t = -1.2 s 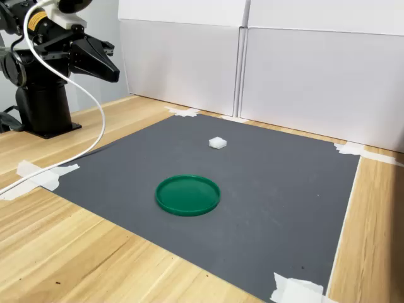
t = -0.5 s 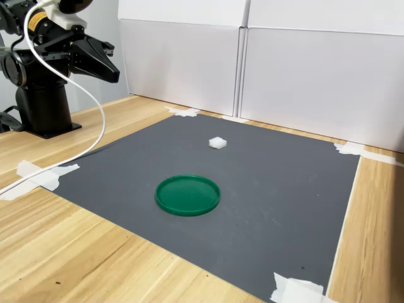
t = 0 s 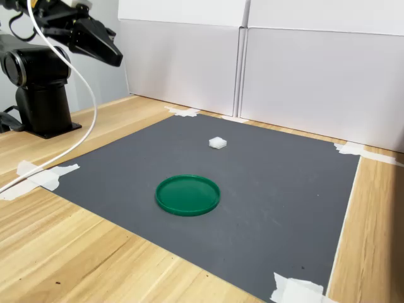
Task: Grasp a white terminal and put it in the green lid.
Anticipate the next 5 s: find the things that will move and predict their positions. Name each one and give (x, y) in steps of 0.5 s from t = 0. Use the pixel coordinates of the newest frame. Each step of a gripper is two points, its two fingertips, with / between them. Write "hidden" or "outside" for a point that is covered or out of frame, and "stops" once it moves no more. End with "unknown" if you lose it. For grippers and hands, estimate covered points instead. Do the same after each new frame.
white terminal block: (218, 143) (218, 143) (218, 143) (218, 143) (218, 143) (218, 143) (218, 143) (218, 143) (218, 143) (217, 143) (218, 121)
black robot gripper: (119, 60)/(121, 61) (142, 30)/(144, 32) (168, 39)/(170, 40) (190, 51)/(199, 52) (201, 70)/(223, 70) (198, 71)/(225, 74) (204, 97)/(230, 101) (202, 127)/(226, 135) (204, 136)/(227, 145) (208, 140)/(226, 147) (211, 120)/(226, 125)

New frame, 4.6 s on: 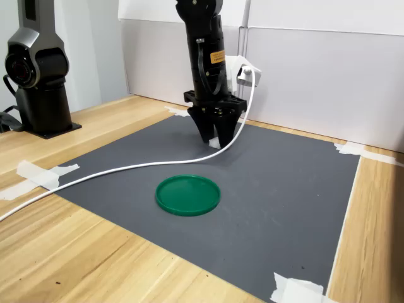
white terminal block: (217, 143) (218, 115) (218, 88) (206, 104) (194, 119) (191, 146) (184, 170) (189, 182) (189, 184) stops
black robot gripper: (209, 141)/(226, 147) (211, 115)/(226, 119) (214, 88)/(226, 91) (203, 103)/(213, 108) (193, 118)/(201, 125) (191, 144)/(197, 153) (184, 167)/(190, 177) (188, 177)/(194, 187) (200, 140)/(209, 149) (210, 110)/(221, 117) outside

